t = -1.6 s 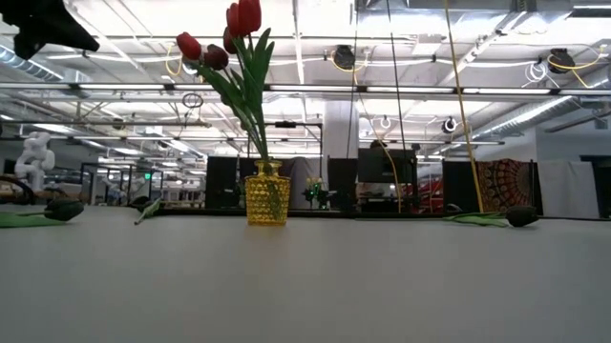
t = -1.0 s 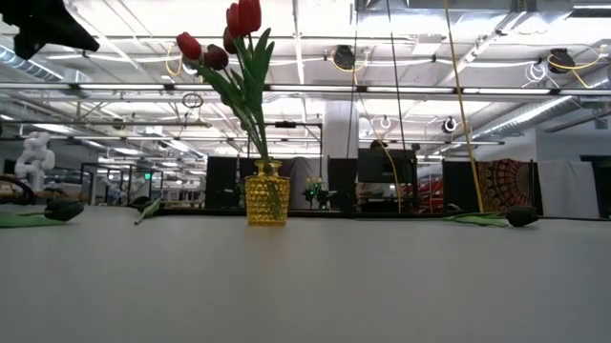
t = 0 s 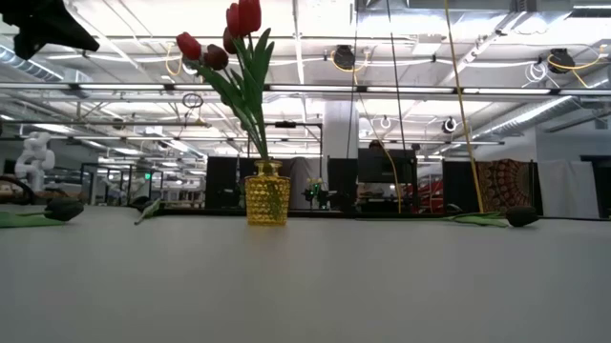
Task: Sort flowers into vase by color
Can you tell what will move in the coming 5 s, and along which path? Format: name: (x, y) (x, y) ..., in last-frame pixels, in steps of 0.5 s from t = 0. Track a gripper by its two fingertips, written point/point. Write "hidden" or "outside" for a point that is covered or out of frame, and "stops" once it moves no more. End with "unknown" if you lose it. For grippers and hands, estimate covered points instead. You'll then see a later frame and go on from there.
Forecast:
clear glass vase: hidden hidden hidden hidden hidden hidden hidden (568, 74) (438, 95) (392, 119) (392, 148)
robot's right gripper: outside outside outside outside outside outside outside outside (440, 35)/(440, 35) (410, 79)/(410, 79) (405, 105)/(405, 105)

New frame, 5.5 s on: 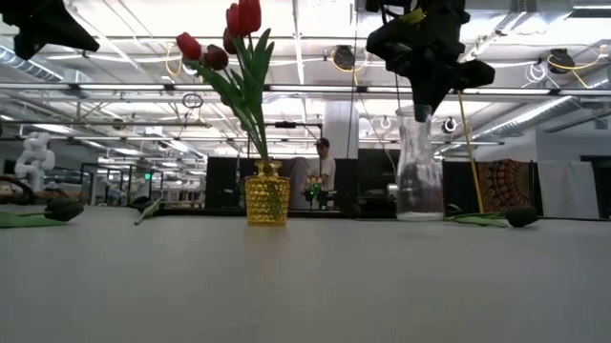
clear glass vase: (418, 166) (407, 165) (397, 166) (402, 172) (396, 173) (391, 176) stops
robot's right gripper: (423, 120)/(423, 120) (416, 119)/(416, 119) (413, 125)/(413, 125) (411, 128)/(411, 128) (404, 126)/(404, 126) (403, 131)/(403, 131) (400, 130)/(403, 131) (390, 126)/(400, 132) (388, 125)/(401, 132) (393, 106)/(406, 115) (401, 56)/(413, 69)

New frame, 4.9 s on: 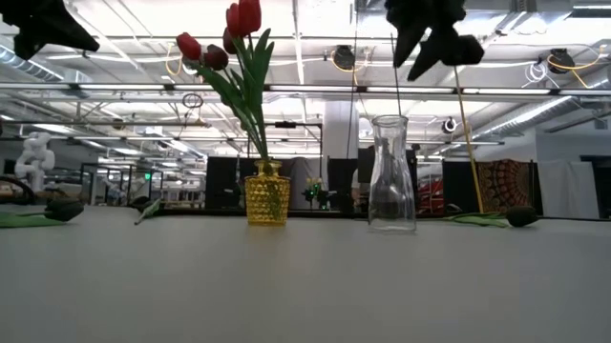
robot's right gripper: (398, 68)/(410, 80) (428, 26)/(436, 38) (462, 34)/(471, 43) (481, 61)/(492, 63) (487, 78)/(496, 76) (480, 125)/(488, 124) (500, 164)/(507, 161) (511, 188)/(516, 185) (497, 204)/(500, 201) (491, 212)/(494, 210) (497, 212)/(500, 210)

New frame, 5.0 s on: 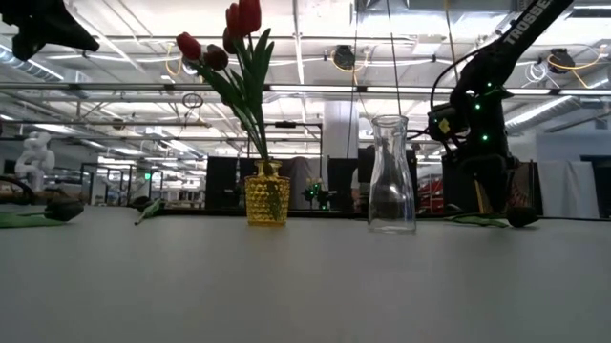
dark purple tulip: (482, 218) (482, 218) (482, 218) (484, 219) (485, 219) (485, 219) (491, 217) (488, 187) (481, 139) (478, 90) (475, 41)
robot's right gripper: (497, 212)/(500, 210) (498, 212)/(502, 211) (495, 212)/(499, 211) (499, 221)/(504, 219) (494, 220)/(499, 218) (498, 220)/(500, 219) (507, 219)/(507, 219) (504, 189)/(504, 189) (508, 123)/(508, 123) (488, 65)/(488, 65) (505, 11)/(505, 11)

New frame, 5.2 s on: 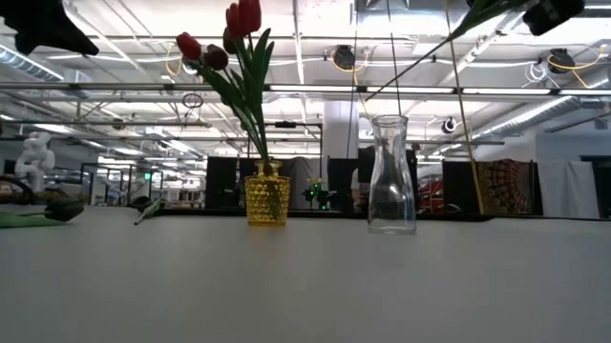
dark purple tulip: (474, 21) (443, 19) (412, 17) (417, 17) (442, 19) (420, 19) (442, 19) (443, 19) (433, 19) stops

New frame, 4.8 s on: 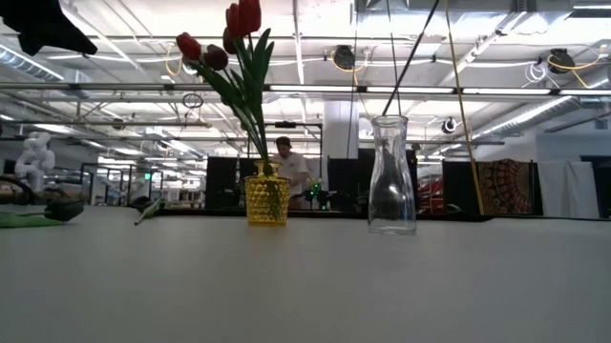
dark purple tulip: (429, 19) (435, 19) (431, 19) (432, 19) (429, 21) (426, 22) (422, 23) (420, 25) (419, 26) (413, 30) (401, 46)

